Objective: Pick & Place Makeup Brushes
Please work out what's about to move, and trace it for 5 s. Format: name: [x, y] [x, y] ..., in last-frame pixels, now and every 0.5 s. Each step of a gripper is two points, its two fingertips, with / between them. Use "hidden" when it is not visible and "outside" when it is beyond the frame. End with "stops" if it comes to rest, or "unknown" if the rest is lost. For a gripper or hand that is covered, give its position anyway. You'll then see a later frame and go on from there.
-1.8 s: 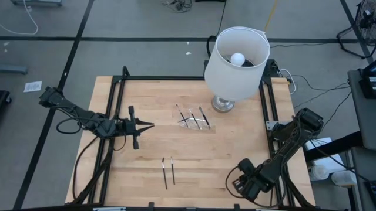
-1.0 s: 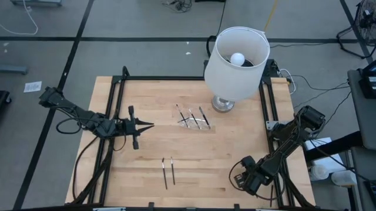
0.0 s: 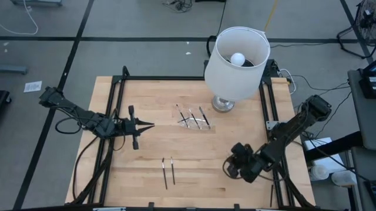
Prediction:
thin black makeup brush: hidden [207, 149] [194, 149] [186, 150] [179, 150] [176, 149] [176, 149] [176, 148] [170, 140] [159, 126] [171, 120]
robot's left gripper: [154, 124]/[154, 126] [154, 143]/[153, 145] [167, 150]/[167, 152] [175, 145]/[172, 156] [178, 145]/[175, 157] [179, 142]/[177, 153] [178, 148]/[178, 149] [178, 148]/[178, 149] [171, 139]/[171, 139] [157, 125]/[157, 125] [171, 118]/[171, 118]
robot's right gripper: [227, 160]/[227, 160] [206, 147]/[206, 147] [194, 149]/[194, 149] [188, 149]/[188, 149] [179, 148]/[179, 148] [176, 149]/[176, 149] [176, 148]/[176, 148] [176, 149]/[176, 147] [181, 148]/[183, 142] [199, 143]/[199, 142] [211, 126]/[211, 126]

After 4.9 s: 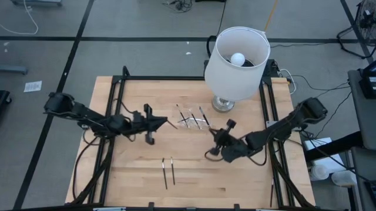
thin black makeup brush: [167, 121] [186, 119] [192, 118] [195, 116] [194, 116] [191, 117] [193, 118] [192, 121] stops
robot's left gripper: [167, 119]/[167, 119] [186, 116]/[186, 117] [193, 116]/[194, 117] [198, 113]/[199, 113] [195, 113]/[196, 113] [192, 113]/[192, 113] [194, 114]/[196, 114] [187, 112]/[191, 115] [171, 117]/[172, 119] [174, 141]/[174, 142] [174, 144]/[174, 145]
robot's right gripper: [208, 130]/[209, 129] [219, 121]/[219, 121] [222, 123]/[222, 123] [221, 129]/[221, 129] [221, 126]/[221, 126] [221, 126]/[221, 126] [221, 126]/[221, 126] [221, 126]/[221, 126] [220, 126]/[220, 126] [220, 135]/[220, 135] [221, 132]/[221, 132]

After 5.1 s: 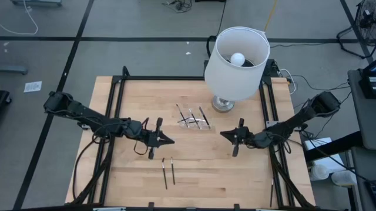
black and silver makeup brush: [173, 171] [173, 171] [173, 171] [173, 171] [173, 171] [173, 171] [173, 171] [173, 171] [176, 169] [184, 168] [192, 168]
robot's left gripper: [175, 142]/[174, 143] [174, 142]/[174, 142] [168, 157]/[168, 157] [169, 162]/[169, 163] [169, 164]/[169, 164] [169, 167]/[169, 167] [169, 170]/[169, 170] [172, 173]/[172, 174] [175, 172]/[175, 172] [177, 170]/[176, 171] [169, 150]/[169, 150]
robot's right gripper: [220, 133]/[220, 133] [207, 142]/[207, 142] [202, 144]/[202, 144] [202, 142]/[202, 142] [205, 135]/[205, 135] [205, 134]/[205, 134] [205, 134]/[205, 134] [205, 134]/[205, 134] [205, 137]/[205, 137] [205, 142]/[205, 142] [206, 152]/[206, 152]

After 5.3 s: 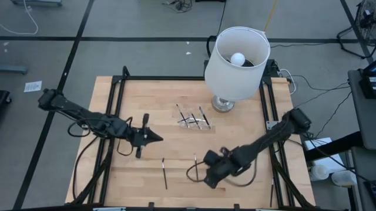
black and silver makeup brush: [196, 167] [203, 167] [209, 167] [215, 167] [218, 166] [221, 166] [214, 158] [204, 145] [202, 131] [205, 116] [204, 117]
robot's left gripper: [163, 139]/[163, 139] [165, 132]/[164, 133] [165, 131]/[165, 132] [165, 131]/[165, 132] [165, 131]/[165, 132] [165, 131]/[165, 133] [164, 135]/[163, 137] [162, 140]/[162, 141] stops
robot's right gripper: [209, 166]/[209, 166] [208, 163]/[210, 161] [206, 162]/[211, 158] [215, 170]/[221, 166] [222, 168]/[227, 165] [227, 165]/[227, 165] [215, 157]/[215, 157] [199, 147]/[199, 147] [206, 121]/[206, 121] [205, 115]/[205, 115] [203, 116]/[203, 116]

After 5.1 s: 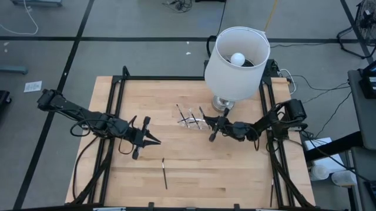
robot's left gripper: [161, 142]/[160, 143] [161, 142]/[161, 143] [161, 142]/[161, 143] [162, 143]/[161, 144] [165, 145]/[165, 146] [165, 145]/[165, 146] [165, 145]/[165, 146] [165, 141]/[164, 143] [155, 170]/[155, 171] [159, 178]/[159, 178] [164, 176]/[164, 176]
robot's right gripper: [203, 117]/[203, 117] [204, 117]/[204, 117] [204, 118]/[204, 118] [204, 117]/[204, 117] [204, 118]/[204, 117] [203, 119]/[204, 118] [203, 118]/[204, 117] [201, 136]/[201, 136] [204, 148]/[204, 147] stops

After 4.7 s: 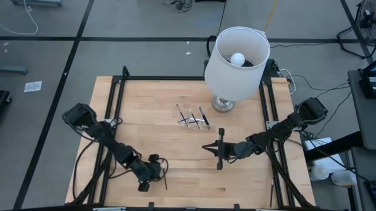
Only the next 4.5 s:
black and silver makeup brush: [164, 173] [167, 170] [171, 167] [175, 165] [179, 162] [179, 162] [179, 162] [179, 162] hidden hidden
robot's left gripper: [160, 179]/[160, 179] [167, 172]/[167, 172] [168, 170]/[168, 170] [172, 177]/[172, 177] [184, 171]/[184, 172] [182, 171]/[182, 171] [161, 151]/[160, 151] [151, 132]/[151, 134] stops
robot's right gripper: [202, 147]/[202, 147] [202, 147]/[202, 147] [202, 146]/[202, 146] [202, 146]/[202, 146] [202, 146]/[202, 146] [201, 151]/[201, 151] [199, 150]/[199, 150] [179, 155]/[179, 155] [170, 161]/[171, 159] [174, 163]/[180, 156]

